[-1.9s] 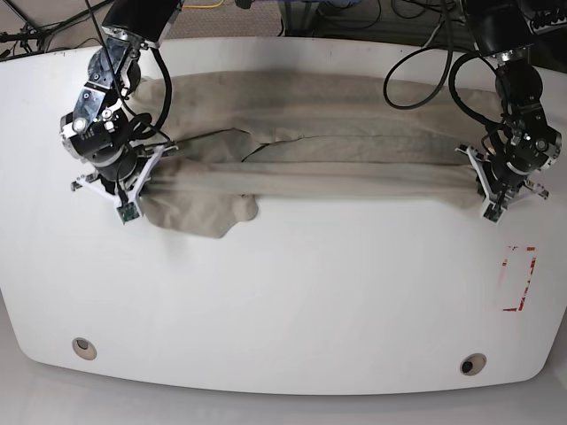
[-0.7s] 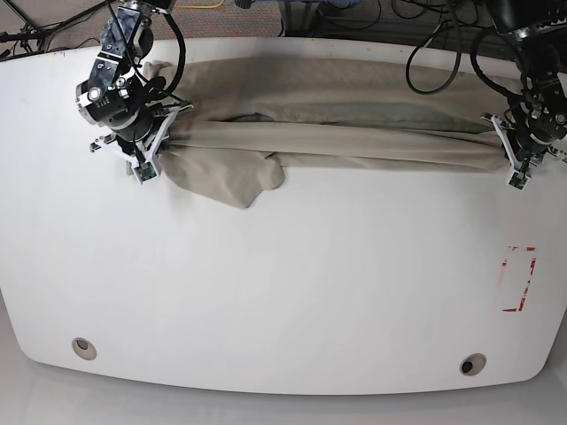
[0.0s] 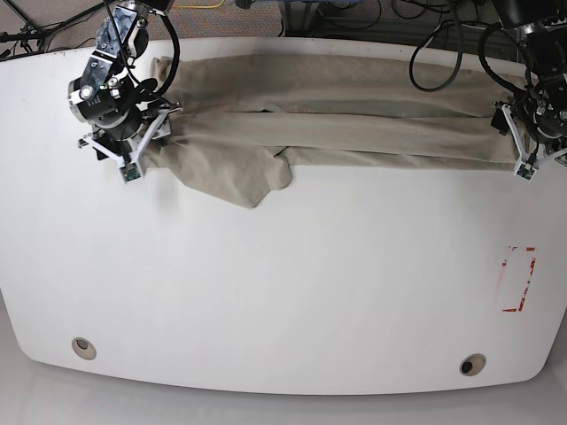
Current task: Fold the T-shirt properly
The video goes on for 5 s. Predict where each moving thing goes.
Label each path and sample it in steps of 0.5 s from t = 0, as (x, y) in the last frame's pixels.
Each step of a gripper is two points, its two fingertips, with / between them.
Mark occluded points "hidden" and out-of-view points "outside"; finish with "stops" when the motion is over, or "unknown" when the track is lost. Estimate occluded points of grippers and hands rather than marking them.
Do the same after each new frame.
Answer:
beige T-shirt: (321, 118) (321, 118) (321, 118) (321, 127) (316, 136) (309, 145) (304, 152) stops
robot's left gripper: (542, 159)/(505, 140) (542, 179)/(502, 163) (514, 143)/(500, 138) (517, 133)/(507, 129) (494, 148)/(484, 143) (480, 155)/(470, 151) (481, 156)/(470, 151) (481, 155)/(470, 151) (481, 156)/(470, 151) (481, 156)/(471, 152) (476, 156)/(466, 151)
robot's right gripper: (160, 146)/(131, 155) (135, 165)/(107, 167) (184, 155)/(176, 157) (169, 151)/(167, 151) (148, 180)/(146, 181) (136, 199)/(116, 203) (190, 229)/(157, 238) (205, 232)/(174, 239) (193, 232)/(192, 232) (192, 240)/(191, 240) (199, 191)/(198, 191)

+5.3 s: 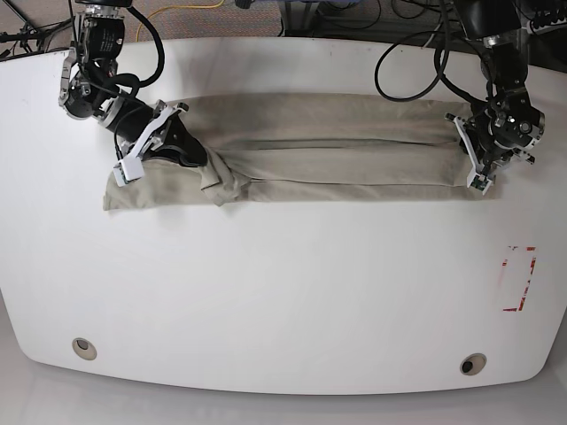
beige T-shirt: (301, 151) (300, 151) (298, 152) (297, 152) (296, 152) (295, 151) (292, 149) (282, 148) stops
robot's left gripper: (472, 156)/(462, 151) (466, 160)/(457, 156) (466, 160)/(456, 156) (467, 160)/(457, 156) (466, 160)/(457, 156) (466, 160)/(457, 156) (467, 160)/(457, 156) (474, 164)/(443, 149) (503, 170)/(466, 161) (506, 152)/(477, 153) (478, 159)/(451, 157)
robot's right gripper: (202, 168)/(201, 169) (215, 137)/(196, 148) (196, 158)/(171, 171) (183, 162)/(172, 166) (191, 128)/(180, 132) (237, 96)/(228, 105) (180, 144)/(169, 151) (179, 155)/(168, 160) stops

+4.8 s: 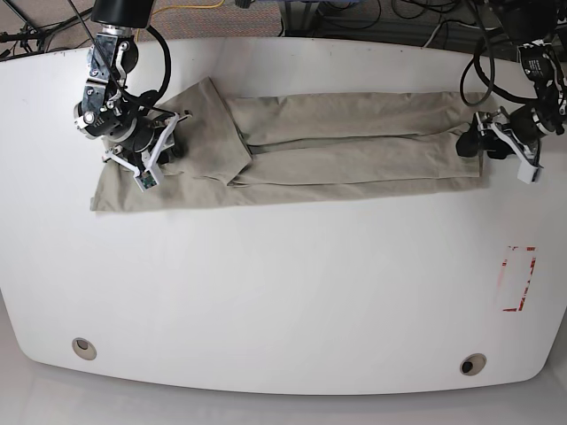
beige T-shirt: (285, 148) (286, 147) (285, 148) (279, 153) (260, 155) (252, 156) stops
robot's left gripper: (490, 159)/(463, 157) (464, 149)/(462, 148) (468, 164)/(467, 163) (448, 188)/(446, 187) (367, 177)/(365, 176) (335, 177)/(333, 175) (315, 184)/(311, 181) (297, 179)/(277, 163) (303, 192)/(283, 169) (359, 215)/(337, 202) (343, 197)/(321, 187)
robot's right gripper: (179, 157)/(167, 162) (179, 157)/(168, 162) (179, 157)/(168, 162) (179, 157)/(168, 162) (185, 161)/(174, 166) (185, 164)/(173, 169) (185, 164)/(173, 169) (185, 165)/(174, 169) (185, 165)/(174, 169) (186, 165)/(174, 170) (193, 164)/(182, 169)

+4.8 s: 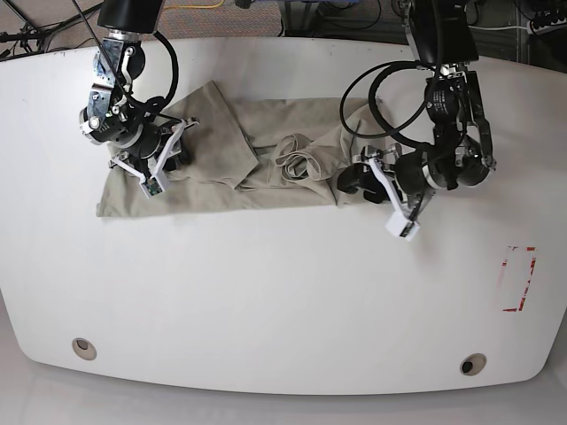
beige T-shirt: (247, 156) (249, 156) (250, 158) (250, 158) (250, 157) (250, 160) (256, 163) (263, 164) (263, 164) (258, 165) (251, 176)
robot's left gripper: (365, 205)/(343, 196) (297, 158)/(279, 140) (300, 160)/(288, 134) (363, 199)/(345, 180) (362, 152)/(360, 151) (360, 153)/(359, 151) (380, 161)/(378, 160) (383, 161)/(382, 160) (383, 161)/(382, 160) (379, 162)/(377, 161) (327, 176)/(325, 175)
robot's right gripper: (186, 165)/(175, 170) (194, 166)/(183, 171) (195, 171)/(184, 175) (190, 178)/(178, 184) (141, 211)/(109, 215) (105, 222)/(62, 214) (110, 199)/(79, 185) (134, 186)/(105, 171) (172, 186)/(143, 177) (162, 176)/(159, 176) (133, 207)/(128, 208)

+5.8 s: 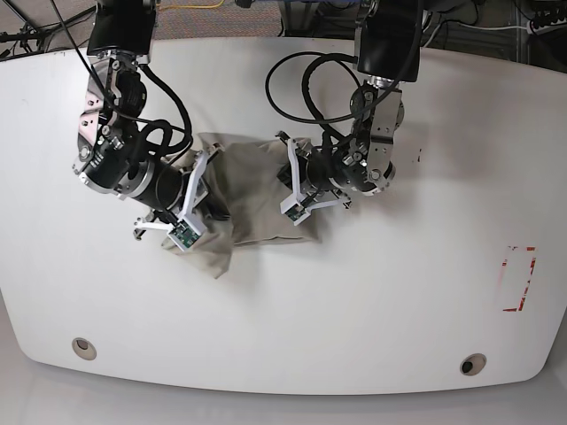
beige T-shirt: (241, 195) (250, 194) (251, 190) (261, 189) stops
robot's left gripper: (287, 180)/(285, 178) (287, 179)/(285, 177) (288, 180)/(280, 173) (305, 192)/(290, 181) (355, 226)/(337, 219) (484, 220)/(468, 217) (514, 202)/(499, 201) stops
robot's right gripper: (220, 219)/(216, 223) (257, 218)/(251, 223) (278, 210)/(240, 238) (239, 228)/(201, 254) (237, 205)/(205, 229) (276, 170)/(250, 194) (320, 145)/(297, 171) (359, 157)/(336, 188) (282, 193)/(255, 214) (320, 157)/(296, 179) (372, 167)/(349, 197)

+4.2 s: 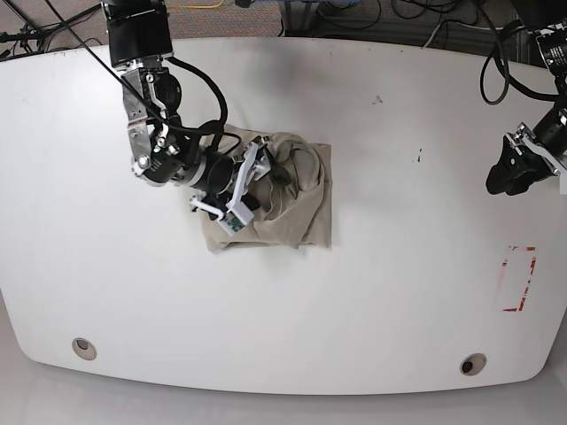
robot's left gripper: (512, 200)/(496, 198) (512, 200)/(496, 199) (513, 200)/(497, 199) (513, 200)/(497, 199) (513, 200)/(497, 198) (513, 200)/(497, 198) (514, 202)/(498, 200) (513, 201)/(498, 200) (498, 200)/(482, 197) (395, 207)/(374, 188) (299, 189)/(291, 180)
robot's right gripper: (286, 188)/(260, 209) (347, 151)/(324, 176) (329, 194)/(303, 221) (280, 196)/(254, 218) (342, 211)/(318, 232) (355, 231)/(330, 256) (300, 165)/(276, 187) (346, 136)/(324, 160) (352, 148)/(329, 174) (243, 218)/(231, 227) (208, 263)/(207, 263)

